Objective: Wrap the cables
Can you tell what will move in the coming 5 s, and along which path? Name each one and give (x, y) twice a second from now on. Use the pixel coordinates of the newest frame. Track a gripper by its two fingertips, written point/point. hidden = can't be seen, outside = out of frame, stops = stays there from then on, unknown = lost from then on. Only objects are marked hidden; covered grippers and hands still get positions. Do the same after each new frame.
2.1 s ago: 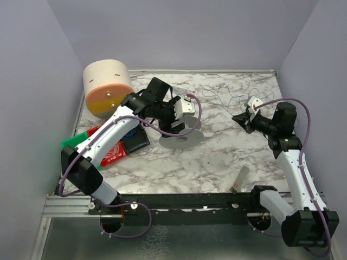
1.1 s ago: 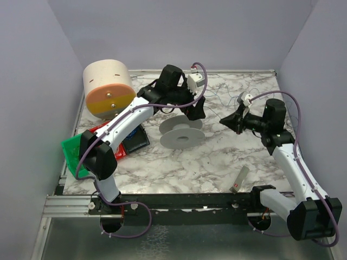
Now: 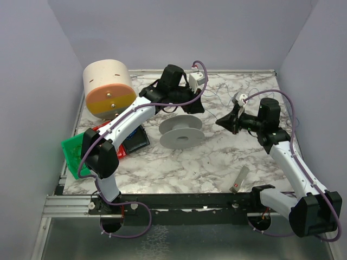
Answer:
thin blue cable: (239, 99) (249, 101) (260, 104) (262, 104) (264, 104) (263, 104) (263, 104) (262, 103) stops
robot's left gripper: (204, 109)/(205, 111) (204, 108)/(204, 108) (206, 109)/(206, 109) (208, 110)/(208, 110) (209, 111)/(209, 111) (201, 104)/(210, 114) (185, 91)/(197, 108) (176, 112)/(182, 132) (175, 118)/(178, 137) (173, 114)/(175, 133) (170, 117)/(174, 136)
robot's right gripper: (216, 122)/(216, 122) (213, 125)/(215, 121) (210, 123)/(212, 119) (208, 120)/(208, 120) (207, 120)/(207, 120) (210, 118)/(210, 118) (214, 117)/(214, 117) (217, 117)/(217, 117) (216, 129)/(216, 129) (210, 135)/(210, 135) (203, 139)/(203, 139)

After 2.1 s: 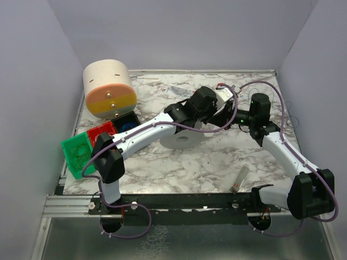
thin blue cable: (264, 104) (263, 104) (262, 104) (262, 103) (261, 103) (260, 103) (259, 103) (258, 103) stops
robot's left gripper: (209, 111)/(209, 111) (195, 97)/(207, 110) (182, 98)/(193, 115) (175, 113)/(181, 133) (176, 117)/(178, 136) (172, 114)/(175, 133) (170, 116)/(174, 135) stops
robot's right gripper: (207, 120)/(207, 120) (212, 118)/(212, 118) (215, 117)/(215, 117) (217, 121)/(217, 121) (215, 131)/(215, 131) (208, 136)/(208, 136) (200, 140)/(200, 140) (198, 139)/(198, 139) (196, 144)/(196, 144) (198, 144)/(198, 144) (200, 138)/(200, 138)

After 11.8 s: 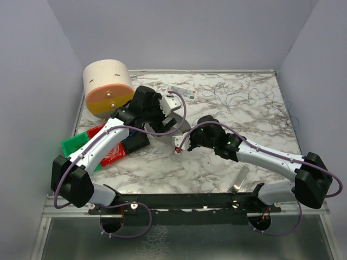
robot's left gripper: (161, 113)/(170, 129) (165, 114)/(173, 130) (167, 117)/(174, 130) (170, 119)/(176, 131) (173, 121)/(177, 131) (175, 126)/(177, 130) (176, 126)/(178, 130) (176, 125)/(178, 129) (175, 122)/(177, 127) (169, 110)/(176, 127) (169, 110)/(175, 128)
robot's right gripper: (185, 131)/(185, 131) (184, 132)/(184, 132) (183, 130)/(183, 130) (183, 130)/(183, 130) (183, 130)/(183, 130) (182, 133)/(182, 133) (183, 132)/(183, 132) (183, 133)/(184, 126) (197, 130)/(198, 123) (204, 125)/(205, 119) (203, 129)/(203, 128)

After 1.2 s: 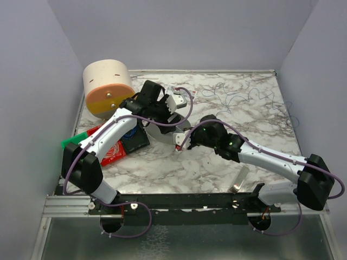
robot's left gripper: (169, 117)/(176, 130) (172, 121)/(176, 131) (174, 125)/(177, 131) (176, 127)/(177, 130) (176, 125)/(178, 129) (176, 125)/(177, 128) (172, 115)/(177, 128) (169, 110)/(175, 128) (169, 109)/(176, 126) (175, 90)/(186, 106) (179, 92)/(188, 108)
robot's right gripper: (183, 130)/(183, 130) (183, 130)/(183, 130) (183, 130)/(183, 130) (182, 133)/(182, 133) (183, 132)/(183, 127) (185, 134)/(186, 126) (202, 128)/(203, 121) (202, 126)/(203, 120) (206, 126)/(206, 126) (231, 97)/(231, 97) (225, 98)/(225, 98)

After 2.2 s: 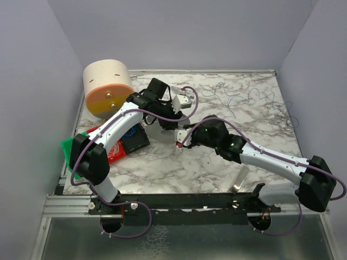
robot's left gripper: (176, 125)/(178, 129) (175, 122)/(177, 127) (169, 110)/(176, 127) (169, 110)/(175, 128) (171, 103)/(180, 119) (177, 88)/(189, 103) (179, 98)/(186, 116) (182, 110)/(185, 122) (188, 118)/(188, 118) (188, 105)/(188, 105) (191, 98)/(191, 98)
robot's right gripper: (183, 133)/(184, 126) (196, 131)/(196, 123) (204, 126)/(205, 119) (203, 129)/(203, 126) (221, 108)/(221, 108) (230, 95)/(230, 95) (222, 102)/(222, 102) (221, 104)/(221, 104) (220, 104)/(220, 104) (221, 113)/(221, 113) (203, 117)/(206, 104)

